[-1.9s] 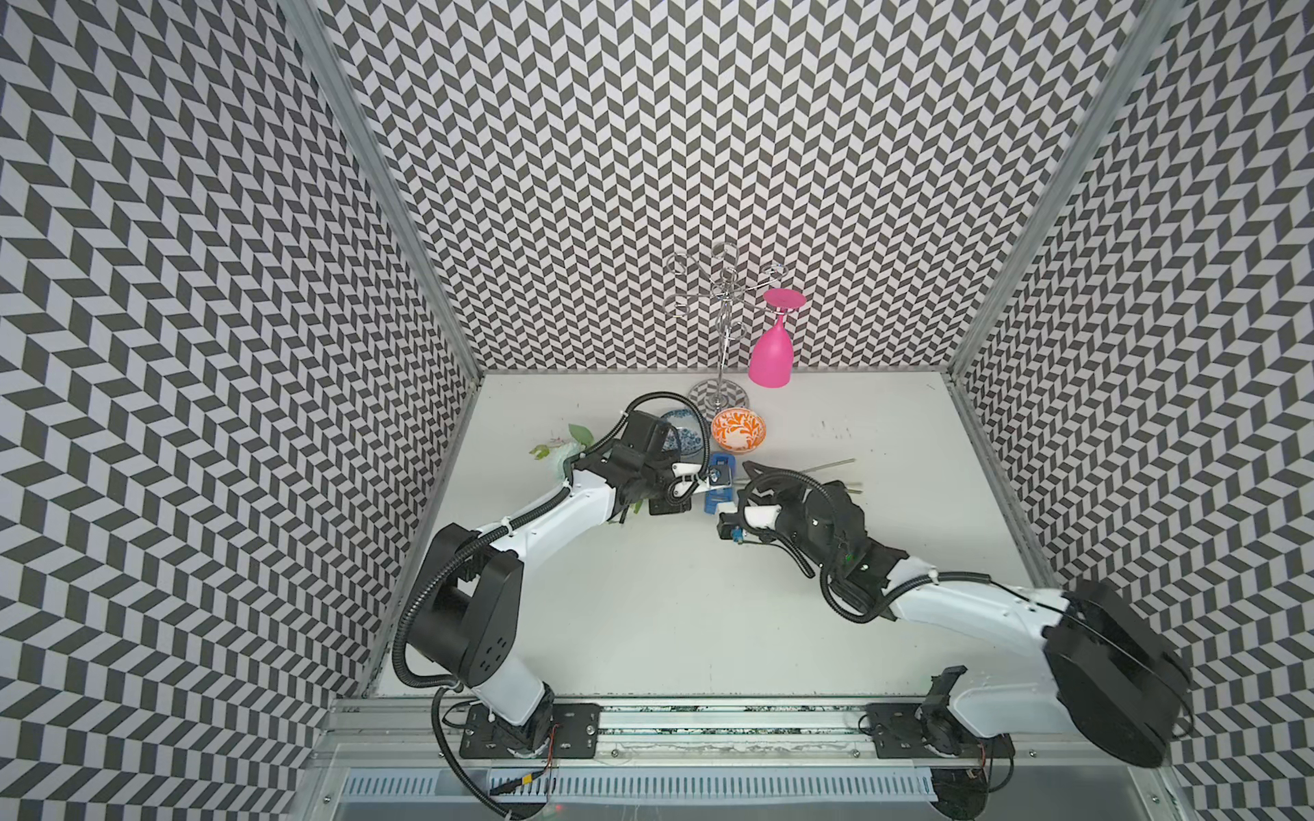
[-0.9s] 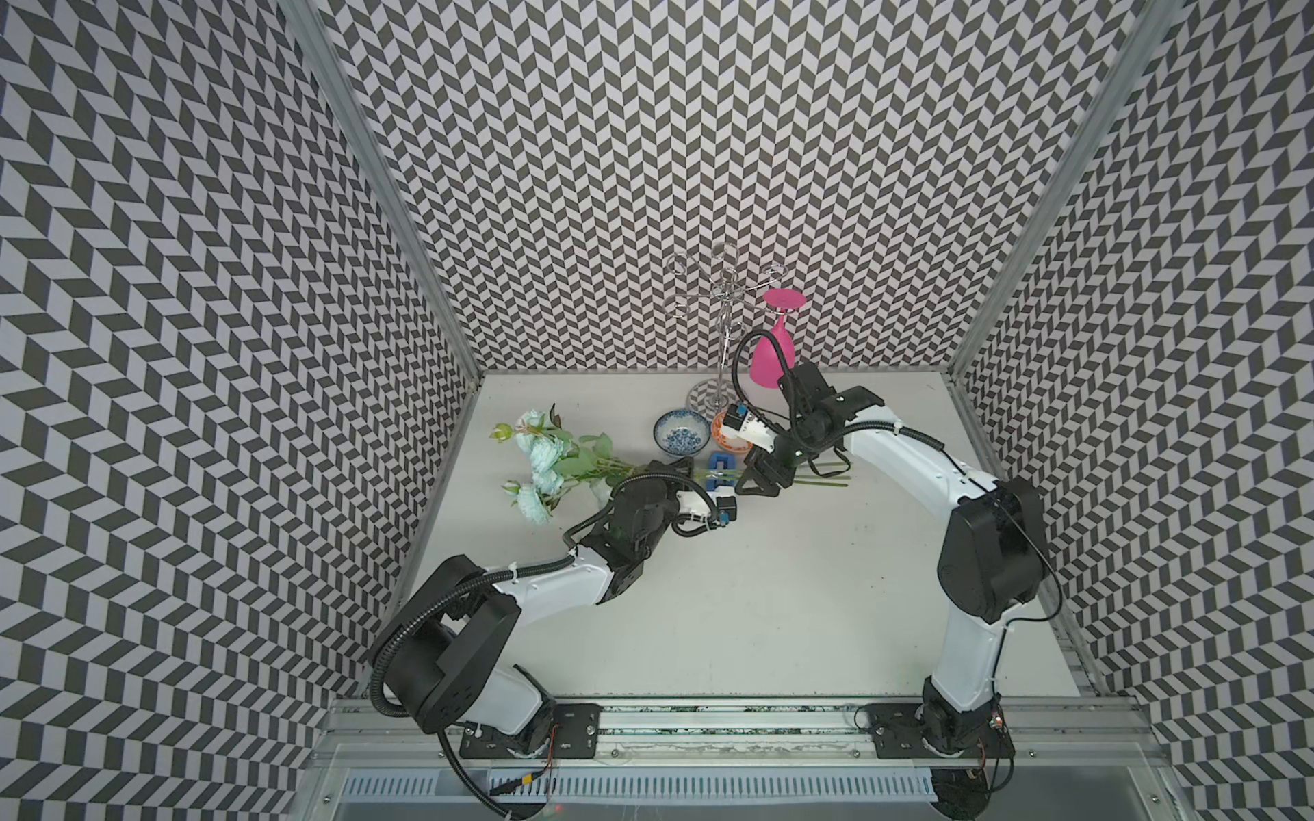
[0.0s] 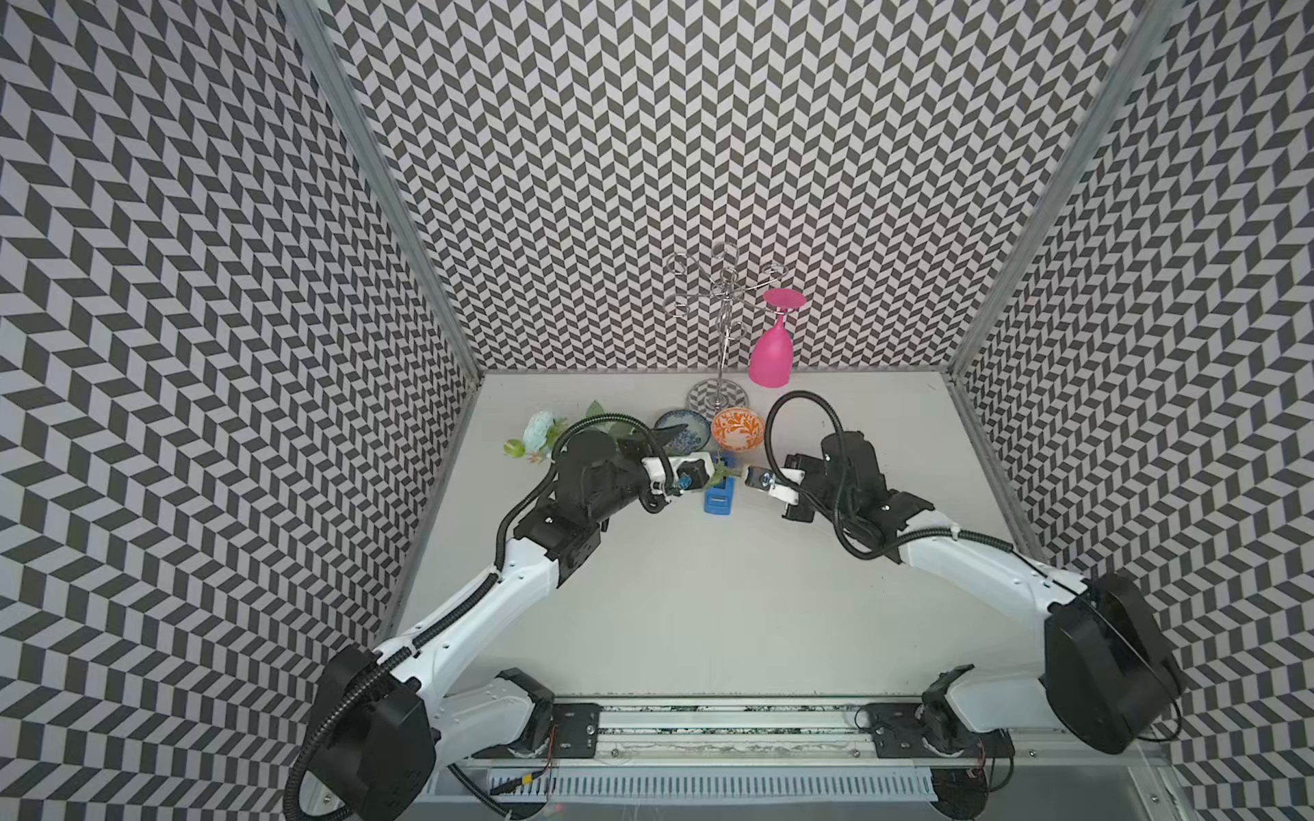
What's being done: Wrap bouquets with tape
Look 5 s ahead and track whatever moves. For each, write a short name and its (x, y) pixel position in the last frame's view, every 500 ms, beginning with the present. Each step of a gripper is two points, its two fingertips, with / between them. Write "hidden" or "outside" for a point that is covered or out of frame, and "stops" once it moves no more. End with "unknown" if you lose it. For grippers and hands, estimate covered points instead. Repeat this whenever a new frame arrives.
bouquet of pale flowers with long green stems: (649, 460) (666, 494) (677, 512) (671, 498) (669, 491) (661, 492) (652, 485) (648, 479) (652, 451) (660, 468) (664, 483)
robot's left gripper: (685, 426)/(696, 458) (710, 462)/(712, 498) (705, 462)/(705, 495) (707, 472)/(706, 511) (700, 481)/(700, 495) (695, 477)/(695, 483) (693, 465)/(693, 469) (693, 467)/(693, 471) (679, 422)/(692, 451) (706, 445)/(709, 480) (707, 470)/(706, 500)
robot's right gripper: (759, 478)/(759, 475) (761, 488)/(761, 486) (760, 484)/(760, 483) (758, 479)/(759, 477) (754, 485)/(755, 483) (758, 473)/(782, 423) (737, 457)/(753, 427) (741, 485)/(743, 478) stops

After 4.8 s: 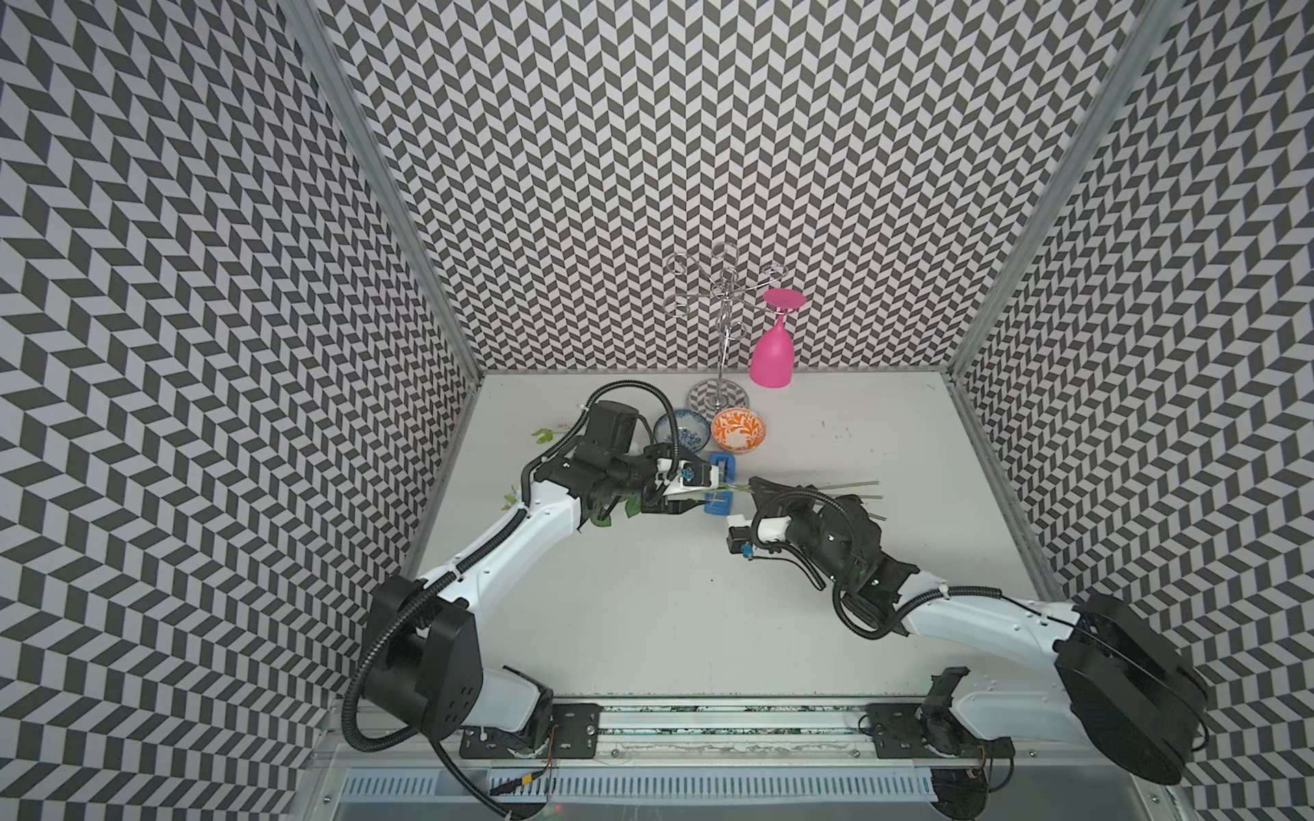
bouquet of pale flowers with long green stems: (665, 484) (663, 480) (649, 484) (645, 484) (645, 484) (646, 479) (656, 460) (670, 429) (670, 452) (666, 466) (665, 478)
robot's left gripper: (709, 466)/(708, 501) (704, 482)/(704, 484) (698, 480)/(698, 483) (696, 481)/(697, 483) (699, 480)/(699, 483) (702, 476)/(702, 478) (698, 446)/(704, 479) (675, 412)/(694, 468) (651, 384)/(681, 441) (676, 388)/(699, 447) (701, 443)/(704, 498)
robot's right gripper: (751, 483)/(751, 480) (743, 485)/(744, 478) (767, 428)/(788, 390) (741, 487)/(749, 463) (742, 486)/(748, 458) (742, 493)/(747, 456) (737, 471)/(738, 468) (746, 451)/(747, 448) (756, 472)/(757, 469) stops

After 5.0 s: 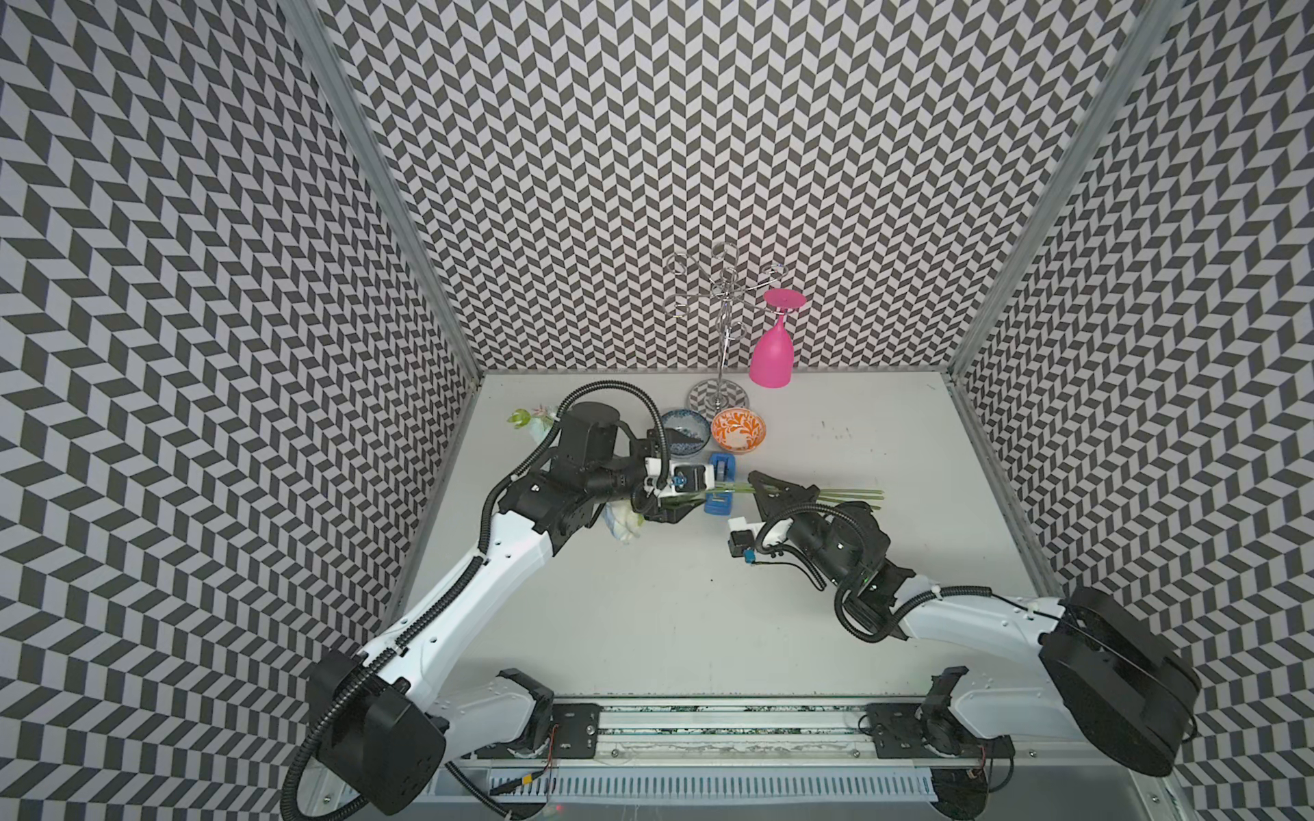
bouquet of pale flowers with long green stems: (665, 478) (661, 480) (661, 474) (653, 476) (661, 525) (657, 530) (654, 530) (653, 530) (651, 530) (651, 530) (649, 517)
robot's left gripper: (701, 443)/(704, 498) (704, 470)/(704, 499) (700, 475)/(700, 478) (693, 479)/(693, 482) (702, 525)/(702, 527) (699, 538)/(698, 541) stops
robot's right gripper: (750, 476)/(751, 474) (744, 482)/(745, 479) (734, 490)/(740, 469) (770, 475)/(797, 428) (755, 426)/(777, 423) (725, 505)/(737, 510) (714, 512)/(724, 519) (710, 506)/(719, 512) (713, 510)/(713, 511) (713, 516)/(713, 517) (712, 525)/(713, 525)

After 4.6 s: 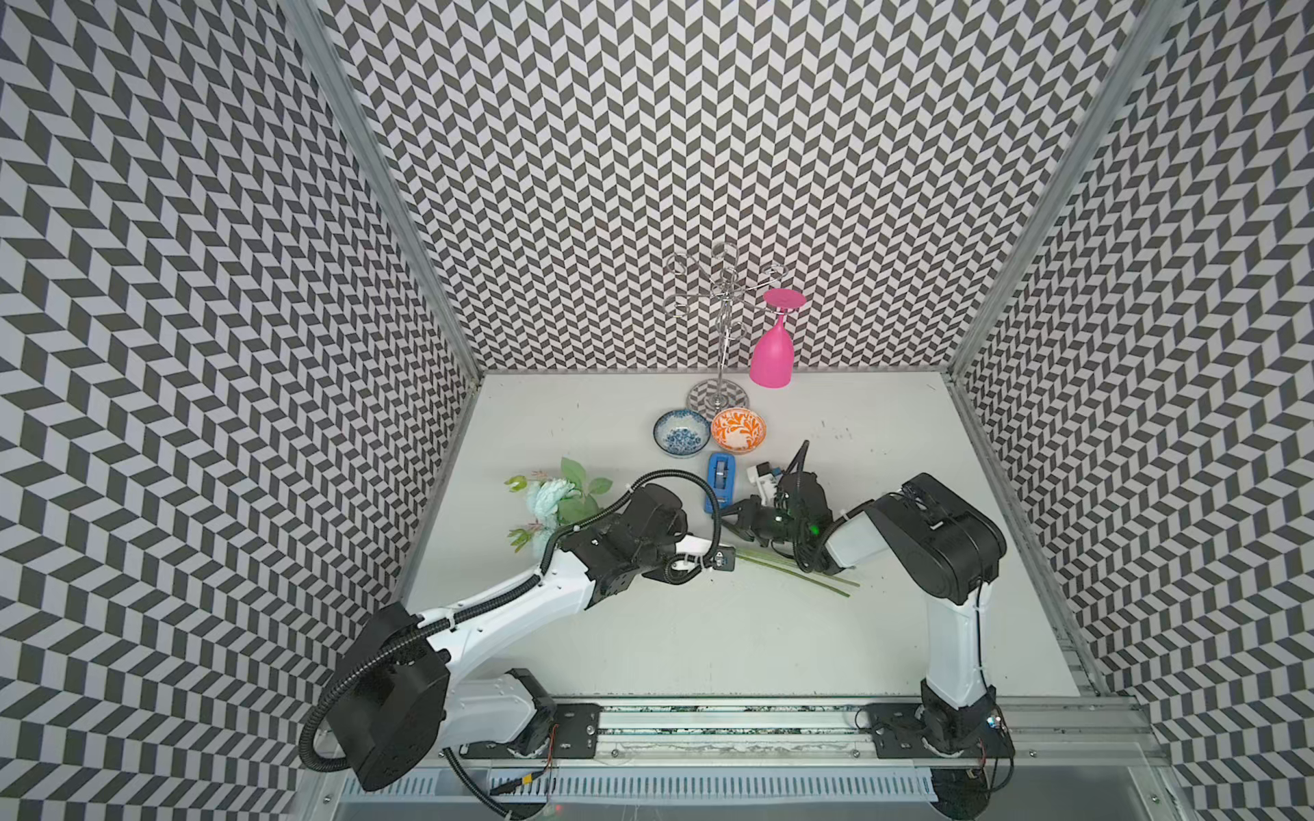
bouquet of pale flowers with long green stems: (651, 530) (648, 514) (646, 498) (645, 486) (645, 481) (645, 476) (647, 473) (648, 471) stops
robot's left gripper: (693, 537)/(692, 540) (691, 536)/(691, 539) (685, 513)/(685, 516) (684, 485)/(684, 488) (679, 489)/(680, 492) (678, 475)/(678, 478) (680, 473)/(681, 476) (682, 471)/(683, 474) (684, 466)/(685, 469) stops
robot's right gripper: (713, 517)/(714, 517) (711, 526)/(712, 527) (737, 495)/(751, 504) (817, 445)/(836, 455) (906, 407)/(941, 408) (789, 520)/(808, 477) (745, 550)/(764, 510) (750, 528)/(776, 491) (748, 548)/(770, 507) (722, 516)/(746, 483) (706, 503)/(722, 481)

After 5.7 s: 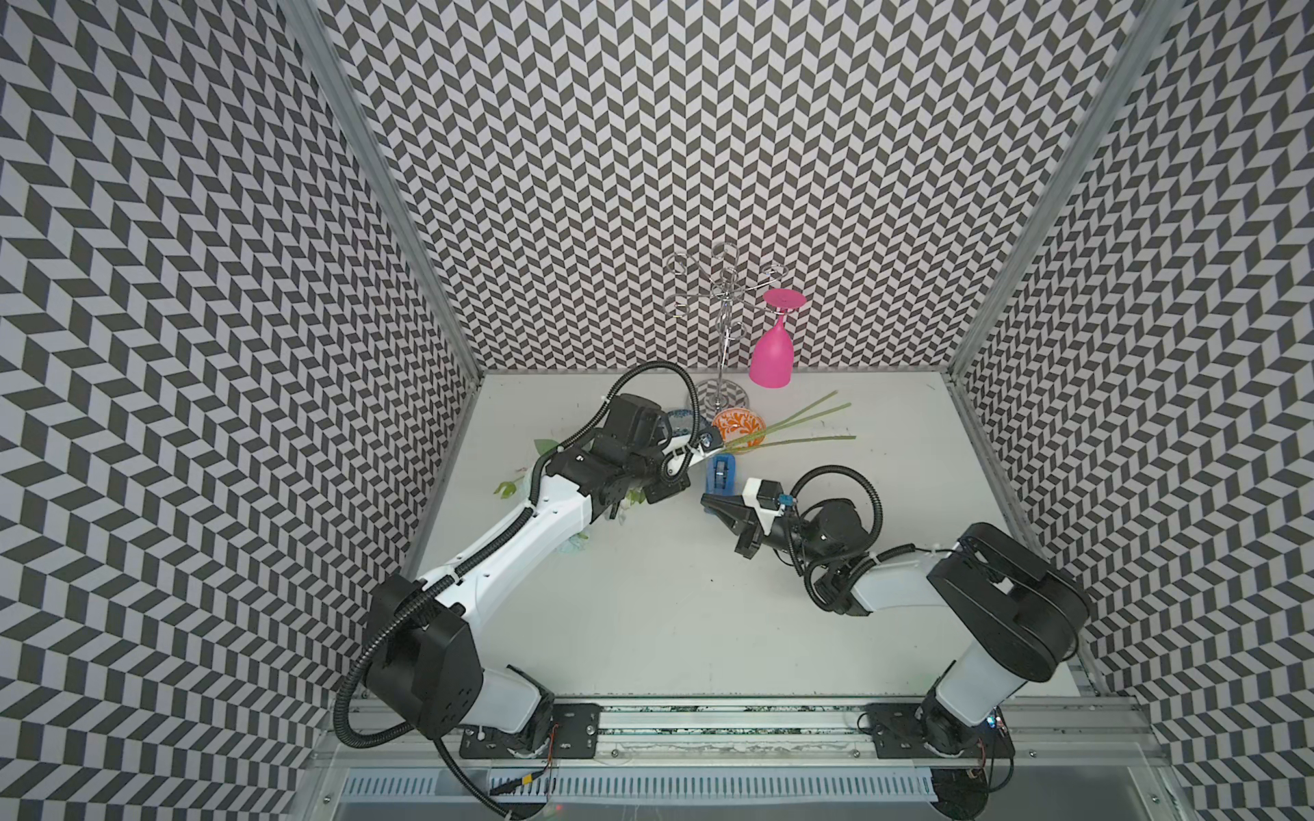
robot's right gripper: (702, 498)/(703, 496) (713, 496)/(726, 476) (693, 492)/(704, 472) (697, 505)/(701, 492) (698, 465)/(702, 458) (705, 432)/(716, 418) (726, 393)/(748, 377) (786, 434)/(815, 408) (722, 501)/(744, 468) (699, 469)/(721, 440) (698, 471)/(704, 461)

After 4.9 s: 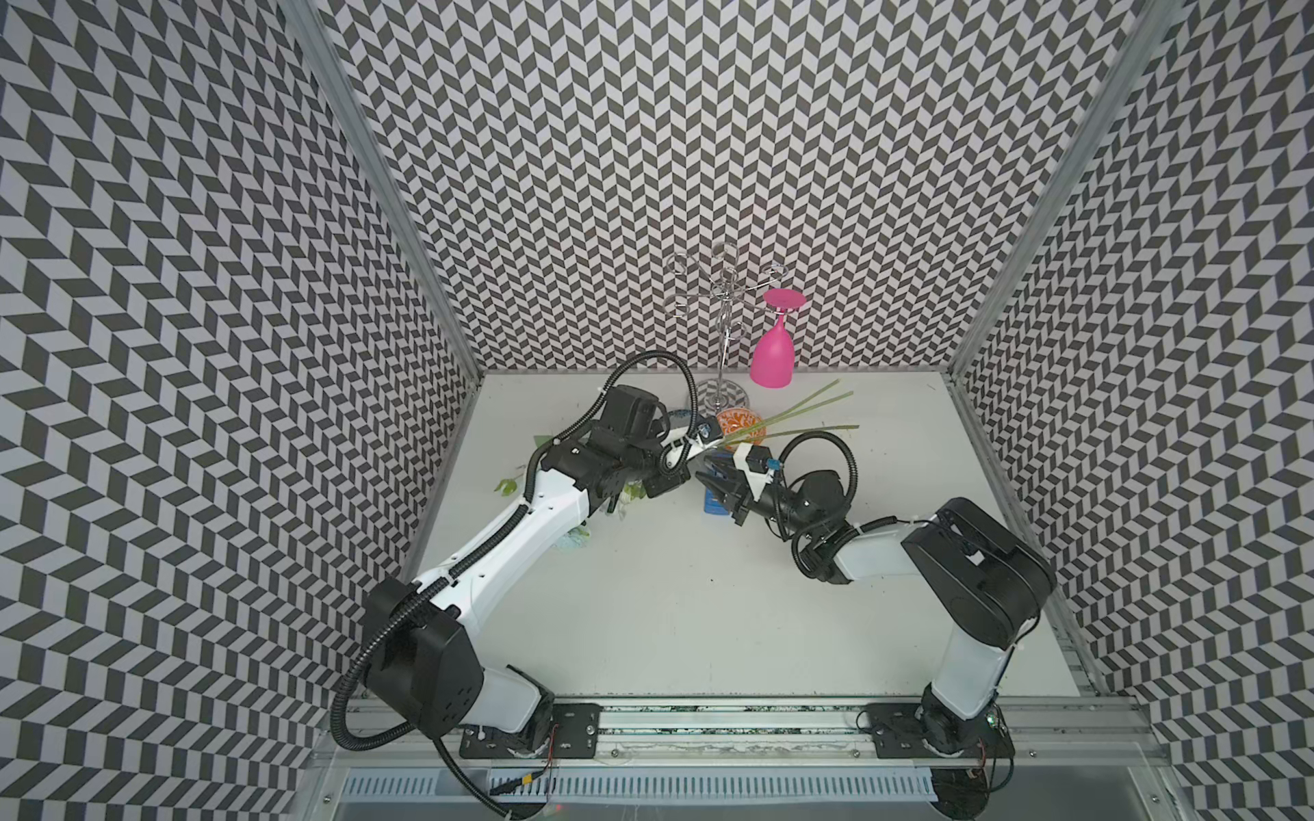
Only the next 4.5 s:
robot's right gripper: (698, 471)/(706, 457) (701, 475)/(703, 469) (702, 474)/(704, 467) (711, 418)/(717, 410) (725, 387)/(749, 370) (791, 391)/(832, 369) (787, 441)/(828, 402) (787, 449)/(820, 409) (730, 502)/(741, 470) (717, 468)/(731, 444)

